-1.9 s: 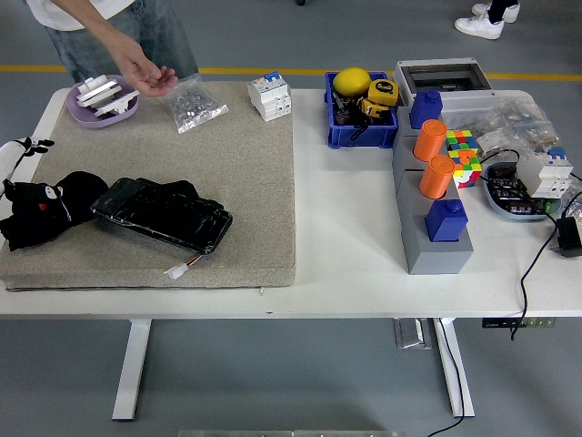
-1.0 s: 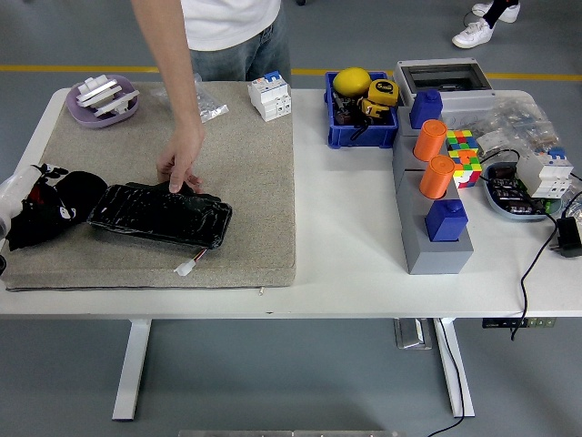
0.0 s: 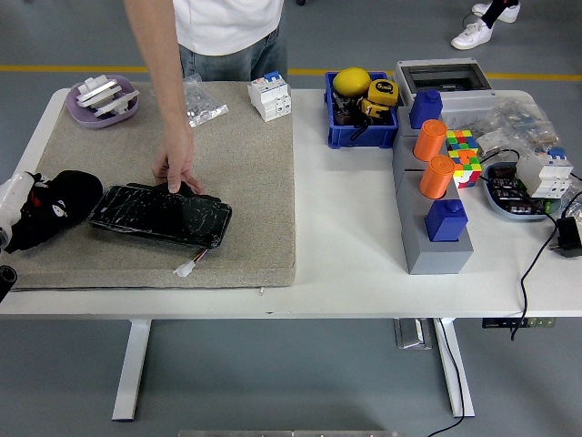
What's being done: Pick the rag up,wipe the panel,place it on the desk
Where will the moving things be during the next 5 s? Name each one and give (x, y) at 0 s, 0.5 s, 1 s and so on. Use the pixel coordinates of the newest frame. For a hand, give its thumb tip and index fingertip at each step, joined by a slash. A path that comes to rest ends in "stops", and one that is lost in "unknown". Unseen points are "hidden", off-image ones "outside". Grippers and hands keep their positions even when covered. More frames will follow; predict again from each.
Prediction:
black cloth rag: (48, 208) (54, 188) (86, 198) (135, 207) (184, 224) (199, 231) (173, 220) (129, 208) (92, 200) (102, 201) (148, 214)
left hand (white and black robot hand): (27, 208)/(51, 184) (27, 185)/(49, 164) (65, 196)/(85, 173) (115, 204)/(136, 180) (165, 219)/(188, 193) (180, 226)/(203, 201) (153, 217)/(173, 193) (108, 208)/(123, 184) (73, 199)/(84, 176) (82, 200)/(95, 176) (128, 210)/(143, 185)

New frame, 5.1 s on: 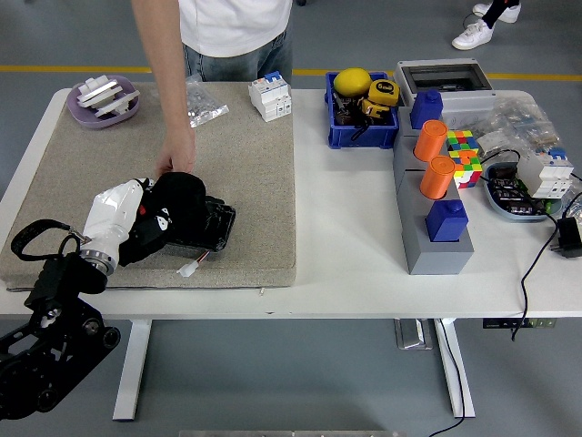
black cloth rag: (158, 217) (196, 229) (181, 224) (119, 208) (83, 204) (104, 206) (145, 215) (193, 229) (186, 224) (146, 211) (96, 201)
left hand (white and black robot hand): (138, 213)/(155, 188) (176, 226)/(197, 199) (161, 221)/(179, 195) (98, 208)/(111, 184) (63, 205)/(73, 180) (84, 205)/(95, 180) (125, 213)/(140, 188) (173, 226)/(193, 200) (167, 221)/(185, 195) (126, 208)/(141, 183) (78, 199)/(90, 174)

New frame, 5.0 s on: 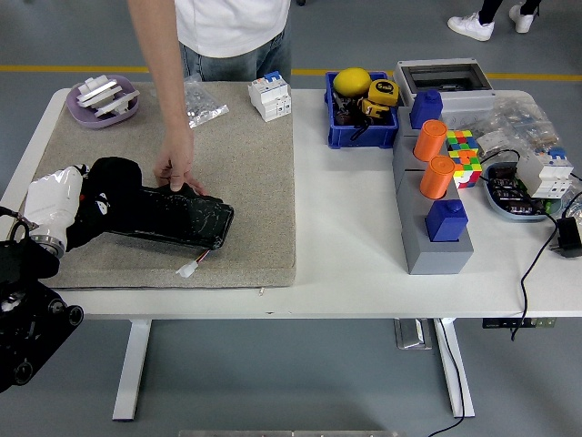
black cloth rag: (96, 201) (57, 186) (60, 188) (56, 200) (53, 205) stops
left hand (white and black robot hand): (78, 199)/(90, 174) (38, 184)/(48, 160) (41, 187)/(55, 162) (35, 196)/(57, 172) (31, 199)/(57, 170) (16, 192)/(48, 152) (15, 169)/(40, 123) (59, 129)/(51, 109) (37, 143)/(42, 106) (44, 148)/(48, 111) (45, 154)/(49, 118)
hand (human hand) on the right: (176, 190)/(202, 193) (176, 189)/(205, 194) (189, 95)/(206, 99) (87, 48)/(87, 58) outside outside outside outside outside outside outside

